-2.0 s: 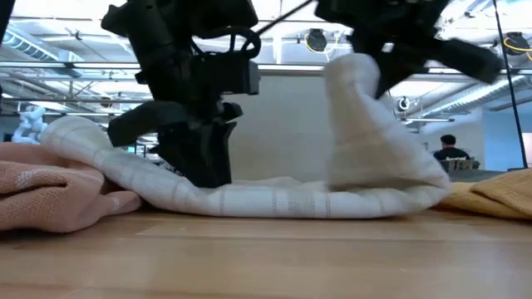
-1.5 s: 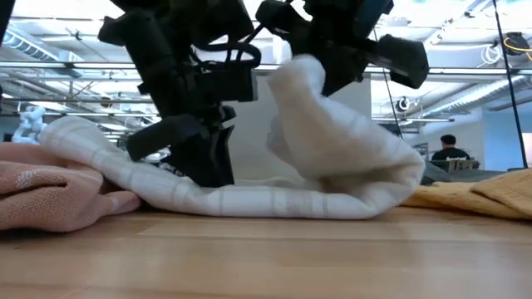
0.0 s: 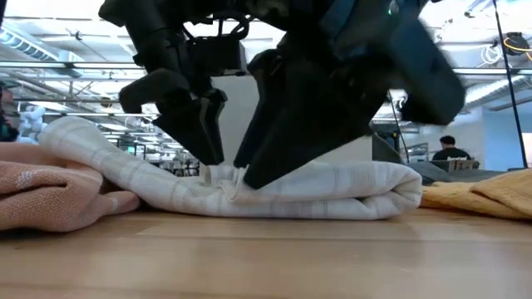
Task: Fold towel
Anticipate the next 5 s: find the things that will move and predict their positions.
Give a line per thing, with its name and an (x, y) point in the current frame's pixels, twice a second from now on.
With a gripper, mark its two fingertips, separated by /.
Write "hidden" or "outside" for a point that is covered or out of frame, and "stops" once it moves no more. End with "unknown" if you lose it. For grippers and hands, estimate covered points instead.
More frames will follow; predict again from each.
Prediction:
robot's left gripper: (221, 160)/(214, 165) (201, 178)/(191, 185) (203, 178)/(194, 184) (207, 163)/(198, 170) (197, 87)/(190, 89) (156, 157)/(143, 155) (150, 186)/(134, 187) (149, 192)/(132, 193) (148, 192)/(132, 194) (150, 191)/(134, 194) (153, 190)/(137, 193)
robot's right gripper: (250, 181)/(240, 168) (242, 154)/(241, 153) (237, 165)/(235, 161) (234, 119)/(236, 108) (237, 88)/(239, 80) (225, 141)/(222, 140) (214, 172)/(211, 170) (231, 183)/(231, 183) (228, 156)/(228, 156) (228, 194)/(223, 187) (235, 156)/(235, 156)

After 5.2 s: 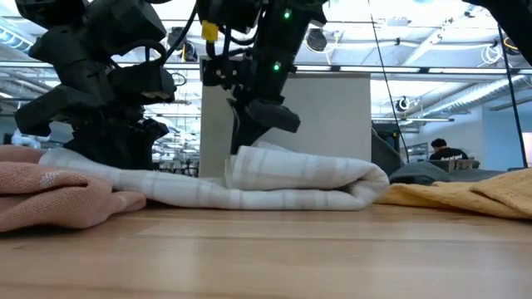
white plaid towel: (233, 179) (229, 180) (221, 184) (235, 190) (256, 197) (254, 197) (259, 198) (264, 198) (266, 196) (269, 194) (275, 193)
robot's left gripper: (153, 190)/(137, 193) (150, 191)/(134, 194) (148, 191)/(130, 194) (119, 194)/(87, 196) (136, 162)/(101, 161) (39, 97)/outside outside outside (1, 162)/outside (35, 152)/outside (67, 204)/(22, 205)
robot's right gripper: (235, 154)/(235, 154) (237, 171)/(234, 166) (250, 173)/(245, 167) (239, 192)/(235, 187) (248, 159)/(240, 156) (239, 134)/(228, 137) (313, 226)/(290, 217) (365, 223)/(338, 215) (141, 79)/(151, 83) (109, 150)/(126, 147) (116, 168)/(132, 162)

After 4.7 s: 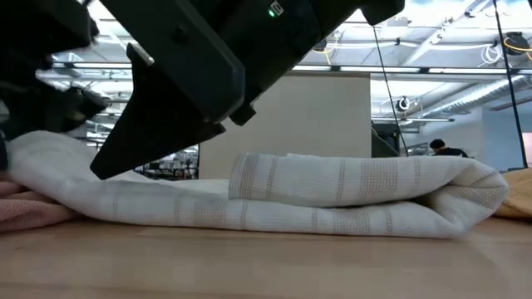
white plaid towel: (270, 194) (278, 193) (286, 192) (287, 184) (280, 171) (286, 173) (292, 175) (294, 177) (291, 179) stops
robot's left gripper: (47, 179)/outside (68, 196)/(38, 196) (81, 179)/(55, 177) (139, 110)/(123, 108) (213, 26)/(204, 25) (223, 72)/(214, 73) (235, 48)/(226, 48) (235, 25)/(224, 26) (310, 36)/(300, 41) (359, 76)/(349, 83) (368, 64)/(358, 71)
robot's right gripper: (107, 167)/(124, 161) (156, 173)/(167, 164) (277, 143)/(277, 138) (272, 205)/(273, 196) (186, 181)/(195, 176) (241, 132)/(243, 131) (395, 143)/(388, 140) (377, 195)/(374, 187) (358, 196)/(355, 187) (358, 196)/(356, 187) (353, 196)/(351, 188)

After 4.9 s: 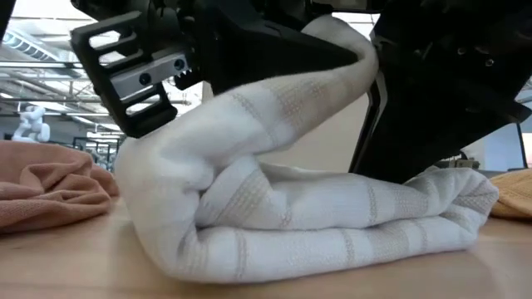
white plaid towel: (287, 179) (287, 179) (287, 183) (292, 178) (300, 173) (306, 171) (303, 169) (310, 170) (348, 167) (375, 166) (391, 166)
robot's left gripper: (367, 60)/(357, 67) (367, 70)/(359, 76) (367, 70)/(358, 76) (374, 68)/(342, 88) (387, 40)/(353, 61) (386, 43)/(353, 65) (387, 42)/(354, 65) (392, 25)/(359, 51) (373, 37)/(356, 63) (316, 112)/(281, 125) (272, 128)/(215, 121)
robot's right gripper: (353, 196)/(351, 188) (362, 187)/(358, 179) (423, 99)/(409, 103) outside/(410, 12) (388, 17)/(372, 32) (399, 71)/(395, 75) (363, 54)/(365, 62) (355, 123)/(357, 122) (395, 116)/(395, 116) (489, 109)/(489, 109) outside

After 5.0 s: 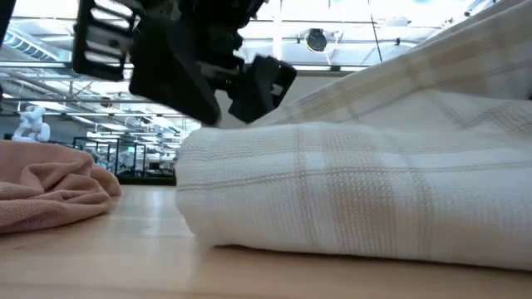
white plaid towel: (391, 166) (391, 166) (393, 166) (395, 164) (404, 154) (415, 152) (420, 164) (420, 174) (418, 183) (414, 190) (410, 192)
robot's left gripper: (272, 128)/(215, 121) (297, 134)/(249, 134) (317, 113)/(288, 115) (313, 120)/(293, 122) (317, 111)/(316, 112) (341, 99)/(341, 99) (351, 150)/(351, 150) (355, 158)/(354, 159) (359, 156)/(359, 157) (359, 153)/(357, 160) (358, 97)/(353, 107)
robot's right gripper: outside outside outside outside outside (526, 107)/(525, 106) outside outside (471, 91)/(460, 85) (466, 193)/(462, 180) (469, 201)/(465, 188)

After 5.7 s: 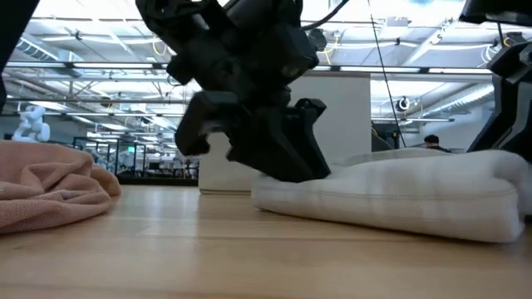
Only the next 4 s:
white plaid towel: (405, 195) (400, 193) (394, 191) (389, 189) (397, 171) (404, 153) (370, 125) (307, 92) (244, 58)
robot's left gripper: (327, 182)/(311, 190) (327, 130)/(307, 139) (338, 172)/(307, 194) (342, 169)/(311, 191) (357, 142)/(336, 171) (369, 116)/(367, 129) (347, 110)/(345, 113) outside outside
robot's right gripper: (469, 197)/(464, 184) outside/(530, 110) outside/(466, 166) (421, 215)/(417, 210) (392, 96)/(392, 96) (378, 69)/(378, 69) outside/(431, 19) outside/(479, 24) (420, 35)/(411, 37)

